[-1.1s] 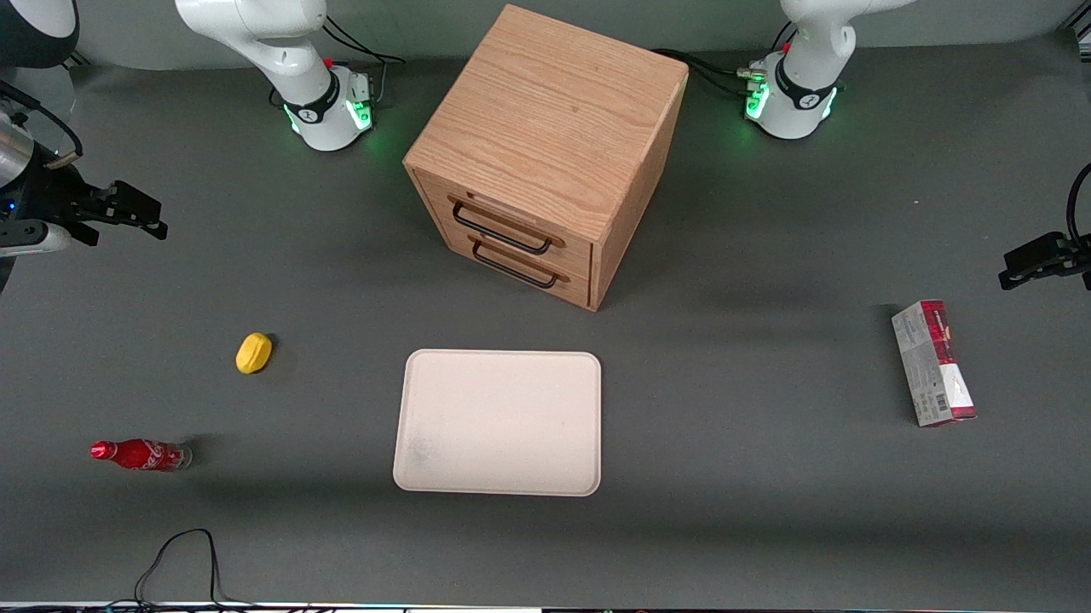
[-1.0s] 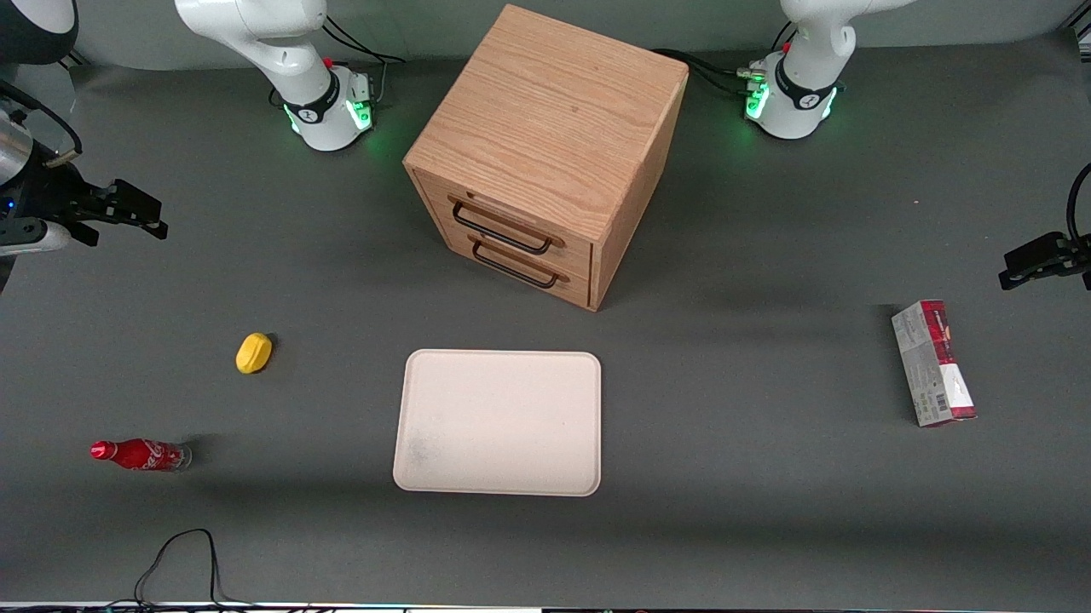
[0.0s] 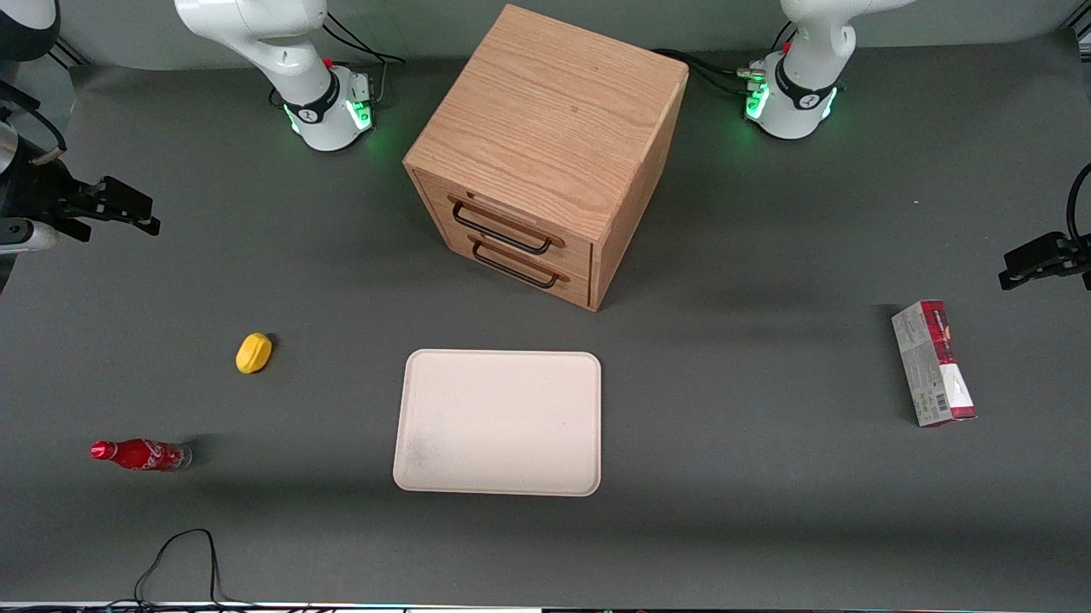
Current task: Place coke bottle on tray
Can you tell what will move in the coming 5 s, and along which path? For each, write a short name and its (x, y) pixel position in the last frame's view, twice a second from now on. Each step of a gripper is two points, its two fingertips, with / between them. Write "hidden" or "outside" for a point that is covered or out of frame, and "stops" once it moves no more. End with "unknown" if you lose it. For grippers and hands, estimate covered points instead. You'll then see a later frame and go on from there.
red coke bottle: (147, 455) (147, 455) (147, 455) (147, 455) (147, 455) (147, 455) (147, 455) (147, 455) (147, 453) (102, 380) (123, 329)
gripper: (94, 236)/(157, 230) (89, 233)/(151, 228) outside/(58, 277) (37, 404)/(92, 401) (50, 432)/(104, 429) (68, 448)/(122, 444) (87, 454)/(139, 449) (94, 459)/(134, 455) (106, 460)/(123, 458) (58, 392)/(76, 389) (28, 253)/(48, 250)

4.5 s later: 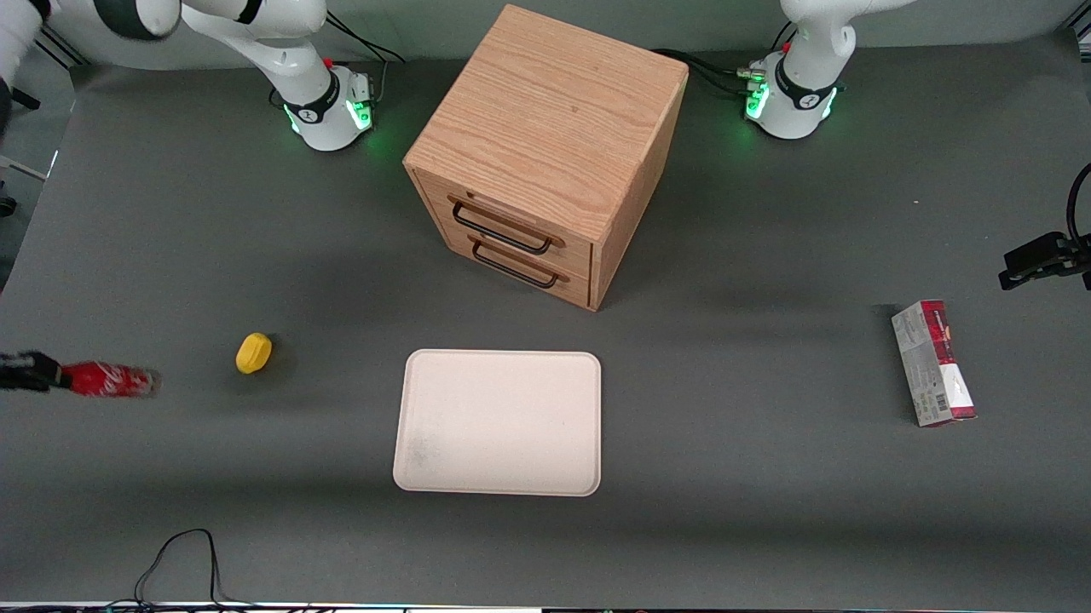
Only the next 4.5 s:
red coke bottle: (102, 380) (123, 329) (144, 279) (229, 307) (355, 386) (410, 442) (413, 451) stops
gripper: (57, 392)/(76, 389) (28, 252)/(48, 249) (53, 222)/(73, 219) (215, 314)/(235, 315) (353, 403)/(371, 408) (376, 443)/(393, 448) (381, 449)/(398, 454) (364, 447)/(414, 460) (311, 419)/(365, 434) (153, 304)/(212, 306)

